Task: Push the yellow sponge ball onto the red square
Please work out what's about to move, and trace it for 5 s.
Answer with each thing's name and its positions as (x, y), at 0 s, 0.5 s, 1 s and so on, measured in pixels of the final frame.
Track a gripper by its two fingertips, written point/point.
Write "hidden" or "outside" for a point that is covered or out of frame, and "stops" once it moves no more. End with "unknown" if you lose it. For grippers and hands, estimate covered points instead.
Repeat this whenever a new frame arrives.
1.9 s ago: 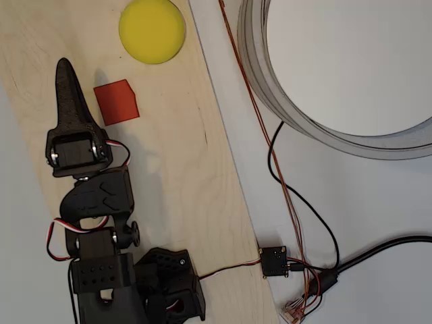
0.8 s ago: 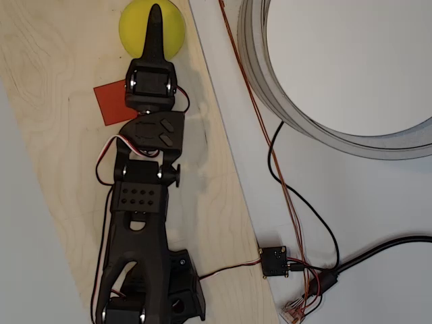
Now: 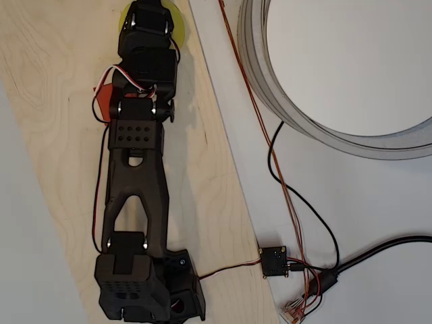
yellow sponge ball: (152, 31) (151, 31) (142, 45) (131, 59) (127, 71) (125, 79) (124, 85) (123, 89) (123, 92) stops
gripper: outside outside (141, 4)/outside (124, 21)/(132, 13) (115, 33)/(124, 24) (115, 44)/(123, 36) (109, 54)/(118, 45) (107, 58)/(115, 50) (103, 63)/(111, 54) (103, 56)/(114, 43) (135, 27)/(145, 9)

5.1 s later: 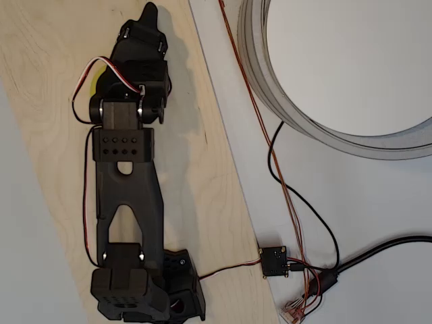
gripper: (141, 26)/(150, 8) (149, 43)/(157, 23) (148, 58)/(157, 39) (145, 63)/(155, 46) (135, 64)/(145, 46) (135, 64)/(146, 47) (128, 40)/(133, 17) (71, 32)/(55, 14) (47, 47)/(28, 37) (62, 48)/(62, 48) (54, 62)/(31, 59)

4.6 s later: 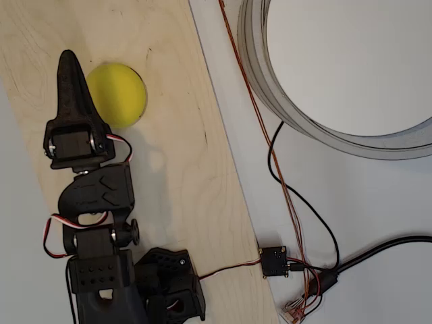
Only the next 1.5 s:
gripper: (67, 50)/(67, 50) (53, 61)/(39, 60) (68, 64)/(67, 64) (51, 72)/(37, 73)

